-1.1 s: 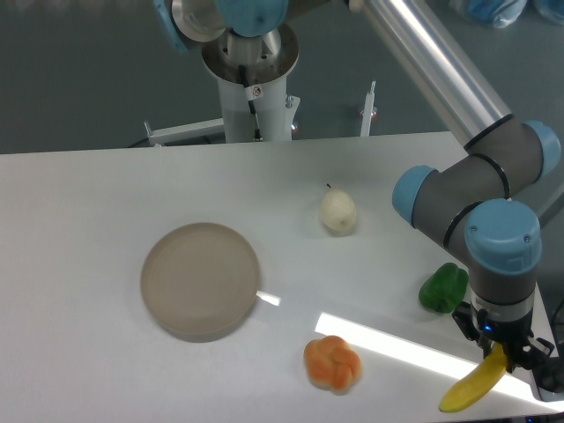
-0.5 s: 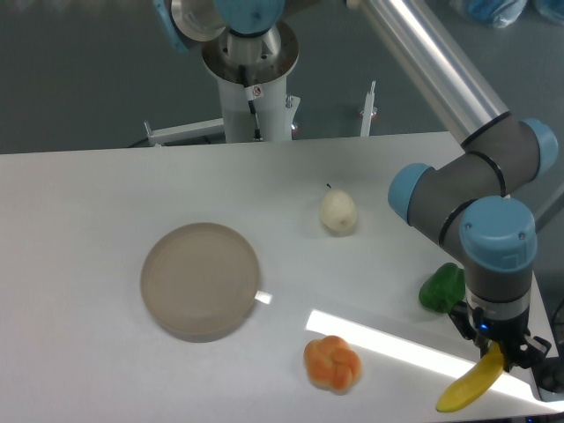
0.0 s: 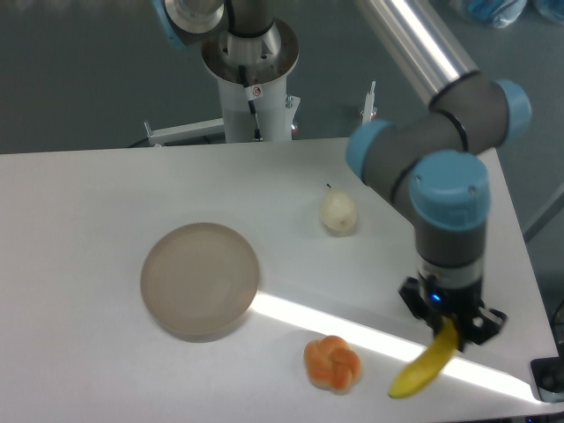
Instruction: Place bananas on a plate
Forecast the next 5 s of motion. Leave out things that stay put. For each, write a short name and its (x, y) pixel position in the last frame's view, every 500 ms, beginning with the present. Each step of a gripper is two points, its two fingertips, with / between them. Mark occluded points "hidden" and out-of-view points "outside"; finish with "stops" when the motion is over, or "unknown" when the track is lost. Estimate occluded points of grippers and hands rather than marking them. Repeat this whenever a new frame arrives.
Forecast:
yellow banana: (441, 340) (351, 311) (261, 282) (209, 268) (206, 273) stops
gripper: (462, 348)/(442, 339) (328, 281)/(310, 275) (249, 255)/(233, 249) (222, 268)/(207, 263) (222, 273)/(207, 267) (224, 276)/(209, 270) (233, 279)/(199, 266) (265, 287)/(219, 275) (381, 292)/(330, 277) (403, 286)/(354, 267) (404, 290)/(355, 272)

